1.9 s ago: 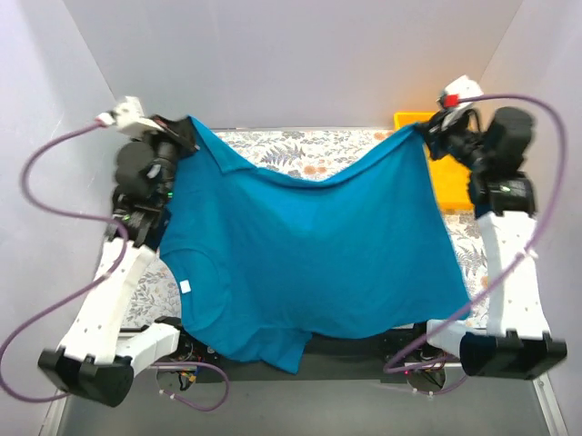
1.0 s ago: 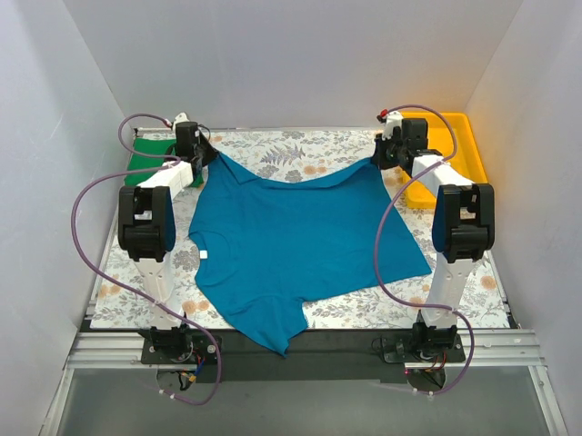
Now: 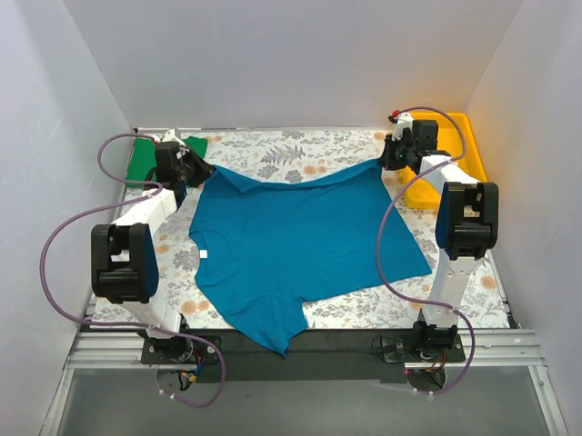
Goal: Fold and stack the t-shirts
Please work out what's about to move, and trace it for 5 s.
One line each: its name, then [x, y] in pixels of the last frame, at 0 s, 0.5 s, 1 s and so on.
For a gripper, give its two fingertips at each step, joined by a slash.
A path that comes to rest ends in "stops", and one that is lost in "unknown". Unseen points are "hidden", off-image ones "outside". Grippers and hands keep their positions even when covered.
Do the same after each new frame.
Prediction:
teal t-shirt: [296, 245] [296, 247] [296, 248] [296, 249] [296, 250] [297, 253] [298, 255] stops
robot's left gripper: [213, 169]/[214, 168] [214, 174]/[216, 173] [216, 182]/[217, 181] [208, 181]/[210, 180] [210, 193]/[212, 191] [209, 195]/[211, 194] [213, 207]/[214, 206] [217, 214]/[218, 213] [222, 222]/[223, 221] stops
robot's right gripper: [380, 162]/[380, 162] [386, 166]/[386, 166] [386, 164]/[386, 164] [385, 167]/[385, 167] [386, 170]/[386, 170] [388, 177]/[388, 177] [390, 180]/[390, 180] [386, 182]/[398, 176] [337, 212]/[343, 199] [277, 247]/[279, 235] [261, 257]/[261, 251]

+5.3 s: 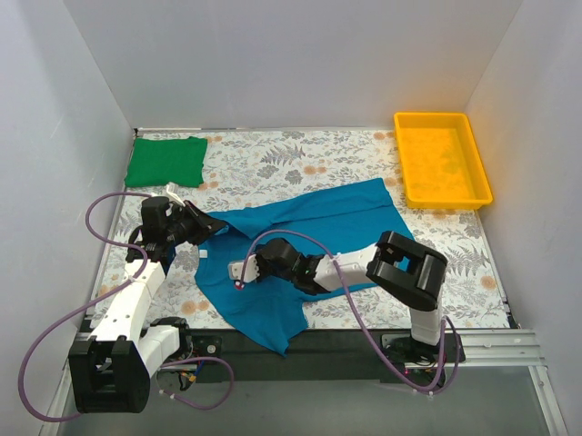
robot's left gripper: [224, 224]/[225, 222] [225, 224]/[226, 222] [225, 223]/[226, 221] [226, 226]/[227, 225] [227, 227]/[228, 226] [228, 227]/[229, 226] [228, 227]/[230, 226] [229, 227]/[230, 226] [229, 228]/[230, 227] [230, 238]/[231, 236] [235, 250]/[236, 249]
robot's right gripper: [257, 247]/[257, 246] [239, 242]/[239, 242] [245, 237]/[245, 237] [260, 231]/[260, 231] [273, 220]/[274, 217] [257, 251]/[261, 233] [253, 241]/[263, 223] [261, 230]/[261, 229] [265, 220]/[265, 220] [267, 223]/[267, 223] [261, 218]/[261, 218]

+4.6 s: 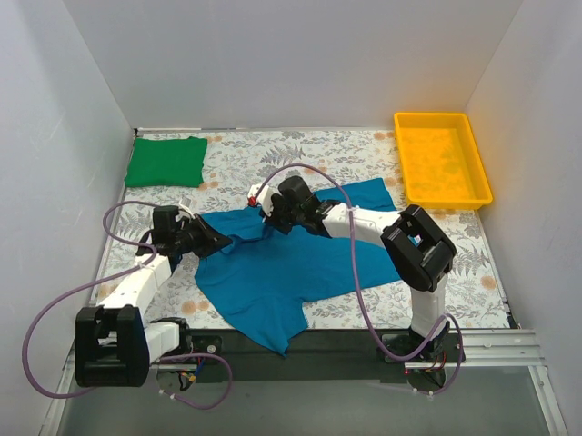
robot's left gripper: [231, 241]/[232, 240] [237, 252]/[238, 250] [242, 255]/[243, 253] [243, 254]/[245, 253] [240, 251]/[241, 250] stops
robot's right gripper: [268, 223]/[268, 223] [262, 221]/[262, 221] [264, 224]/[264, 224] [263, 226]/[263, 226] [262, 219]/[267, 210] [271, 227]/[273, 219] [267, 235]/[270, 228] [264, 235]/[268, 228] [262, 233]/[266, 228] [262, 229]/[262, 229] [269, 233]/[269, 233]

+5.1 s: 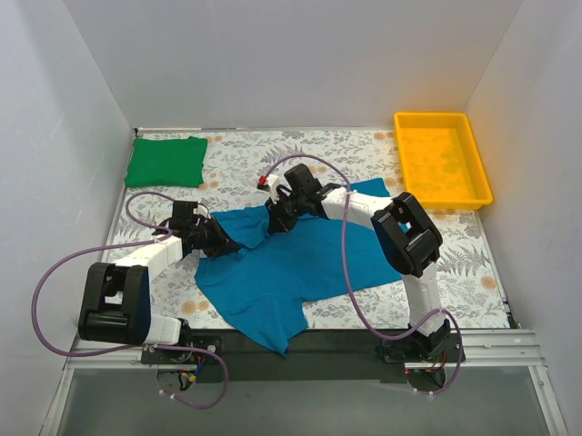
robot's left gripper: [239, 248]/[241, 247] [239, 247]/[240, 246] [239, 247]/[241, 246] [241, 241]/[242, 240] [244, 247]/[245, 246] [227, 254]/[241, 245] [213, 239]/[228, 226] [210, 235]/[225, 223] [210, 235]/[225, 223] [210, 235]/[225, 224] [204, 228]/[216, 218]
robot's right gripper: [269, 231]/[269, 231] [272, 232]/[272, 232] [271, 233]/[271, 233] [277, 234]/[277, 234] [277, 233]/[277, 233] [285, 238]/[286, 236] [288, 236]/[292, 230] [279, 242]/[282, 236] [281, 243]/[281, 243] [287, 240]/[287, 240] [302, 233]/[305, 228]

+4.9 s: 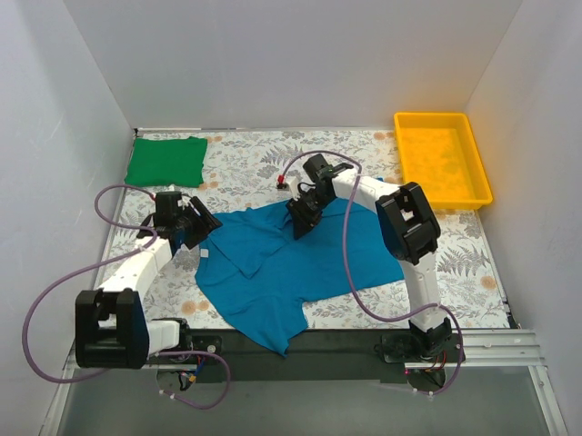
teal t-shirt: [299, 257] [299, 257] [299, 257] [296, 257] [291, 255] [290, 255] [289, 255] [289, 253] [287, 249] stops
robot's left gripper: [206, 235]/[220, 223] [197, 224]/[206, 215] [201, 217]/[204, 215] [187, 217]/[189, 215] [182, 218]/[183, 217] [180, 219]/[181, 217] [180, 219]/[181, 217] [179, 217]/[181, 215] [178, 208]/[183, 203] [169, 203]/[180, 191] [180, 222]/[191, 210]
robot's right gripper: [295, 238]/[298, 234] [312, 222]/[315, 217] [319, 221]/[321, 216] [338, 212]/[342, 208] [359, 204]/[365, 200] [370, 200]/[378, 196] [375, 196]/[375, 196] [378, 195]/[378, 195] [380, 193]/[385, 189] [356, 191]/[366, 182] [349, 171]/[358, 164]

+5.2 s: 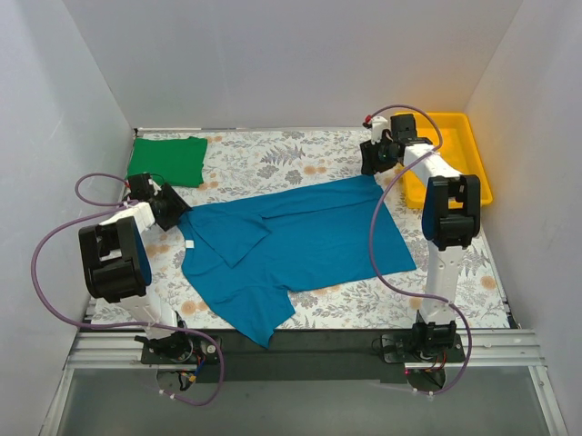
teal t-shirt: [287, 249] [290, 247] [293, 246] [299, 239] [306, 231] [306, 230] [306, 229] [300, 227] stops
robot's left gripper: [180, 220]/[191, 209] [180, 220]/[191, 208] [182, 218]/[192, 208] [188, 211]/[198, 202] [197, 201]/[207, 194] [204, 197]/[209, 194] [202, 195]/[204, 194] [186, 193]/[198, 187] [179, 210]/[201, 196] [194, 224]/[213, 212] [230, 236]/[248, 234]
robot's right gripper: [362, 172]/[373, 167] [367, 177]/[374, 175] [374, 167]/[374, 167] [382, 163]/[382, 163] [388, 153]/[388, 153] [372, 153]/[386, 149] [342, 163]/[353, 155] [331, 222]/[332, 203] [292, 318]/[278, 301] [284, 309]/[282, 306] [284, 280]/[284, 280]

